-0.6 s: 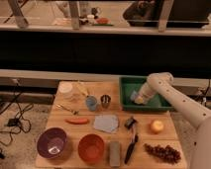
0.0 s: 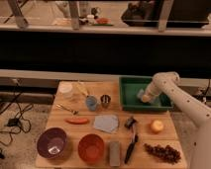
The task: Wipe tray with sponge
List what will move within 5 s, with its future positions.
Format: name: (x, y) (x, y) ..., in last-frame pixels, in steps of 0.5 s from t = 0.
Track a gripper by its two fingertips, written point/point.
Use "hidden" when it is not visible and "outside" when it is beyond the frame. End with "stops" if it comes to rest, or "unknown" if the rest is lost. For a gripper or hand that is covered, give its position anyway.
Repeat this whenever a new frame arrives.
robot's right gripper: (141, 94)/(142, 93) (145, 93)/(145, 92) (142, 91)/(142, 90) (141, 92)/(141, 90) (140, 92)/(141, 90) (140, 92)/(140, 90) (140, 92)/(140, 90) (140, 92)/(141, 90) (139, 92)/(141, 90) (137, 97)/(143, 85) (137, 98)/(144, 84)

